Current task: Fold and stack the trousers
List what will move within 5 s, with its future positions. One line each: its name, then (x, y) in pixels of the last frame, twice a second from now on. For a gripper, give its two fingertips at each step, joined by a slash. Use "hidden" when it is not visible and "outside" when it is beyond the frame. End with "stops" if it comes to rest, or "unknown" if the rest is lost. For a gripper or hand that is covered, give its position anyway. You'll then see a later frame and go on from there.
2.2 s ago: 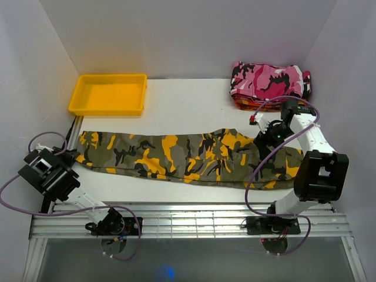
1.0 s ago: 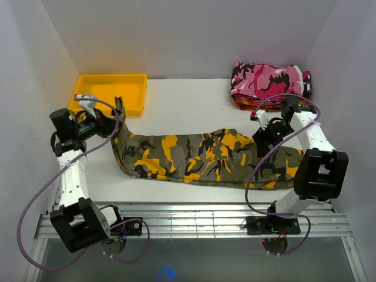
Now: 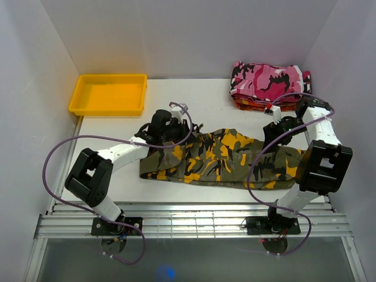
green and orange camouflage trousers: (223, 160) (224, 161) (224, 161) (224, 161) (224, 161) (224, 161) (224, 161) (224, 161) (224, 161) (207, 155) (171, 141)
robot's left gripper: (196, 139)/(196, 139) (209, 155)/(209, 155) (203, 155)/(214, 162) (144, 140)/(156, 137) (134, 138)/(145, 134) (128, 147)/(138, 141) (131, 153)/(141, 147) (144, 156)/(147, 152) (147, 155)/(148, 154) (129, 136)/(129, 136) (121, 111)/(121, 111)
robot's right gripper: (262, 152)/(271, 145) (261, 152)/(270, 145) (253, 151)/(261, 144) (220, 143)/(229, 138) (208, 142)/(216, 139) (207, 141)/(208, 141) (209, 141)/(214, 139) (213, 142)/(225, 136) (200, 155)/(208, 151) (189, 147)/(197, 142) (212, 142)/(221, 136)

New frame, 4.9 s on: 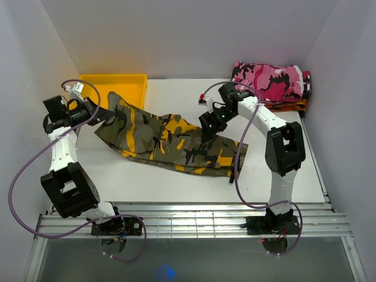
green and orange camouflage trousers: (169, 140) (185, 147) (192, 147) (198, 147) (199, 147) (199, 148) (200, 148) (204, 150) stops
robot's left gripper: (114, 113)/(114, 113) (167, 118)/(167, 118) (210, 135)/(210, 135) (236, 149)/(236, 149) (230, 154)/(239, 154) (200, 118)/(206, 118) (171, 160)/(175, 155) (175, 154)/(178, 150) (184, 127)/(188, 123) (181, 131)/(185, 126) (178, 153)/(182, 150)
robot's right gripper: (202, 142)/(210, 135) (238, 159)/(249, 159) (235, 166)/(235, 166) (234, 166)/(234, 166) (245, 162)/(250, 163) (231, 138)/(235, 139) (220, 163)/(225, 168) (226, 158)/(233, 159) (225, 150)/(232, 150) (227, 158)/(234, 159) (231, 173)/(239, 176)

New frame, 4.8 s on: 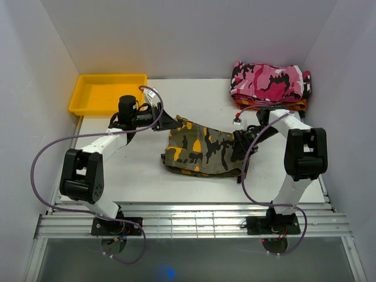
green and orange camouflage trousers: (204, 150) (207, 153) (208, 152) (208, 152) (210, 148) (210, 145) (210, 145) (209, 145) (207, 145) (205, 139) (208, 123)
robot's left gripper: (177, 127)/(181, 125) (178, 158)/(182, 154) (208, 141)/(210, 157) (221, 170)/(217, 183) (227, 170)/(227, 170) (228, 164)/(228, 164) (227, 164)/(227, 164) (227, 165)/(227, 165) (228, 164)/(228, 164) (208, 142)/(214, 152) (188, 141)/(196, 150)
robot's right gripper: (231, 161)/(238, 160) (232, 171)/(241, 174) (245, 146)/(253, 151) (253, 150)/(265, 154) (251, 155)/(262, 163) (247, 155)/(253, 166) (244, 157)/(247, 171) (244, 149)/(246, 162) (235, 146)/(239, 157) (231, 118)/(231, 118) (226, 108)/(227, 107)

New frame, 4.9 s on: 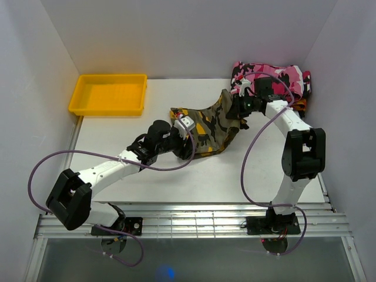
green and orange camouflage trousers: (207, 128) (218, 88) (235, 71) (242, 58) (246, 60) (244, 60) (242, 57) (250, 66) (259, 79) (262, 81) (264, 82)
robot's left gripper: (188, 141)/(197, 150) (185, 146)/(194, 153) (184, 150)/(192, 157) (184, 150)/(193, 157) (184, 152)/(193, 159) (185, 154)/(193, 161) (184, 155)/(192, 162) (183, 157)/(192, 164) (183, 159)/(192, 165) (182, 160)/(190, 166) (183, 157)/(191, 163)
robot's right gripper: (227, 116)/(227, 116) (231, 72)/(232, 72) (248, 59)/(249, 58) (252, 39)/(253, 39) (253, 33)/(255, 33) (255, 40)/(256, 40) (238, 33)/(239, 33) (271, 46)/(272, 45) (283, 71)/(285, 70) (292, 64)/(310, 58) (261, 51)/(280, 45)

